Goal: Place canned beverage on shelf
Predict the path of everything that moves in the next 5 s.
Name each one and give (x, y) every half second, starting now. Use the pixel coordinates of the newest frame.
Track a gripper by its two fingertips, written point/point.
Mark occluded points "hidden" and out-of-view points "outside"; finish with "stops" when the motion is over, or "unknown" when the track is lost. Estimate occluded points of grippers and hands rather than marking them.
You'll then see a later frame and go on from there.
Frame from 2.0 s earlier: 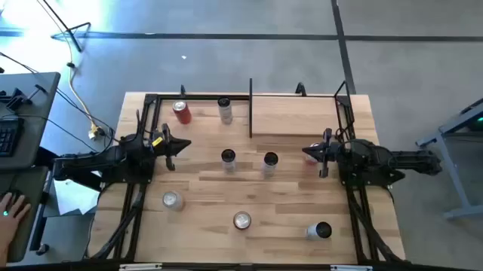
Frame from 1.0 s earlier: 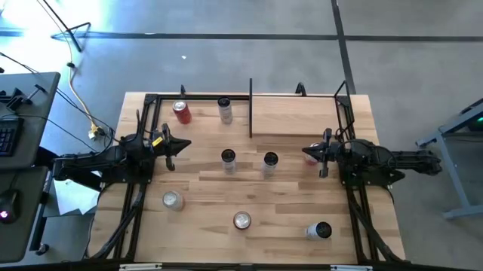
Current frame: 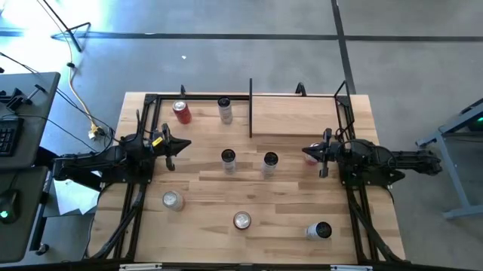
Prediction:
white slim can with black top: (269, 165) (269, 165) (269, 165) (269, 165) (269, 165) (269, 165) (269, 165) (269, 164) (269, 163) hidden (297, 100)
robot's right gripper: (302, 149)/(302, 149) (302, 149)/(302, 149) (311, 138)/(311, 138) (304, 135)/(304, 135) (283, 136)/(283, 136) (270, 145)/(270, 139) (268, 165)/(271, 150) (269, 164)/(270, 149) (270, 167)/(272, 152) (275, 158)/(277, 146) (286, 118)/(288, 106)

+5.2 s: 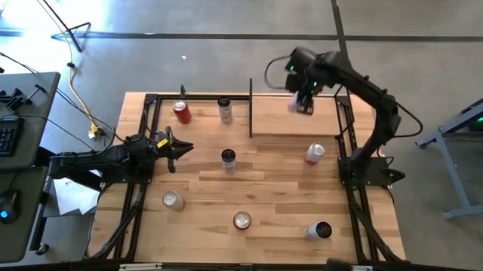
white slim can with black top: (297, 100) (321, 98) (323, 97) (322, 95) (322, 94) stops
robot's right gripper: (301, 102)/(303, 90) (324, 101)/(326, 90) (323, 100)/(324, 90) (323, 99)/(325, 89) (323, 99)/(326, 86) (323, 94)/(327, 82) (323, 92)/(331, 81) (324, 75)/(326, 73) (313, 75)/(313, 75) (318, 79)/(318, 79) (326, 78)/(326, 78)

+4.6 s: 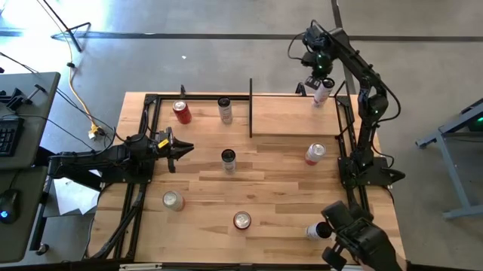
robot's right gripper: (320, 80)/(320, 80) (327, 77)/(327, 77) (334, 74)/(334, 74) (331, 73)/(331, 73) (331, 75)/(331, 75) (327, 78)/(327, 78) (325, 67)/(325, 67) (285, 69)/(285, 69) (244, 84)/(244, 84) (211, 112)/(211, 112) (204, 127)/(204, 127)

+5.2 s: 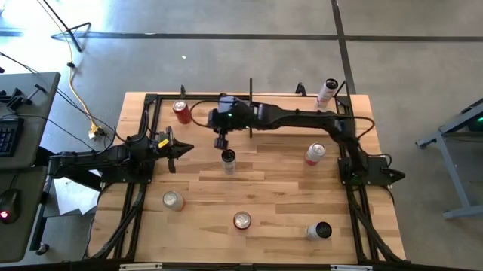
white slim can with black top: (229, 161) (229, 161) (229, 161) (229, 161) (229, 161) (229, 161) (229, 161) (228, 161) (245, 150) (267, 137) (287, 121)
robot's right gripper: (207, 127)/(207, 127) (234, 145)/(234, 145) (237, 160)/(237, 158) (230, 169)/(231, 153) (226, 163)/(229, 147) (227, 162)/(229, 147) (225, 165)/(227, 150) (224, 162)/(226, 151) (227, 164)/(228, 151) (259, 149)/(263, 136) (284, 122)/(289, 110)

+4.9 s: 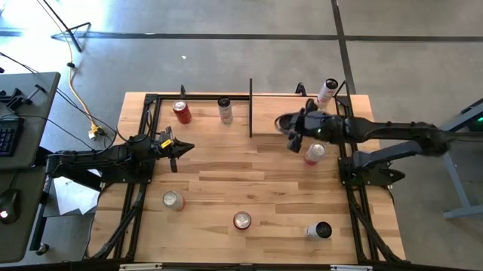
white slim can with black top: (285, 126) (298, 100) (302, 95) stops
robot's right gripper: (281, 127)/(287, 115) (296, 95)/(304, 86) (298, 91)/(305, 83) (301, 90)/(310, 82) (300, 88)/(310, 80) (302, 82)/(313, 75) (300, 80)/(310, 74) (294, 96)/(296, 96) (295, 98)/(295, 98) (290, 98)/(290, 98) (298, 101)/(298, 101)

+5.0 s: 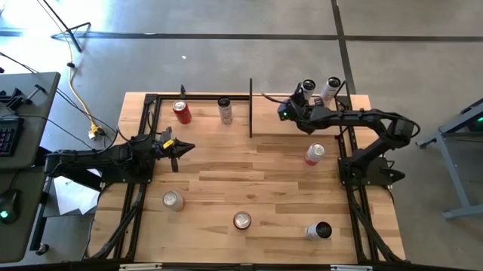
robot's left gripper: (195, 146)/(195, 146) (195, 146)/(195, 146) (195, 146)/(195, 146) (195, 145)/(195, 145) (195, 145)/(195, 145) (195, 145)/(195, 145) (195, 145)/(195, 145) (195, 141)/(195, 141) (210, 135)/(210, 135) (225, 161)/(224, 167) (237, 192)/(234, 206)
robot's right gripper: (298, 101)/(298, 101) (290, 98)/(290, 98) (298, 99)/(298, 99) (296, 97)/(296, 97) (295, 95)/(295, 95) (307, 95)/(307, 95) (308, 95)/(308, 95) (287, 111)/(287, 111) (279, 121)/(279, 121) stops

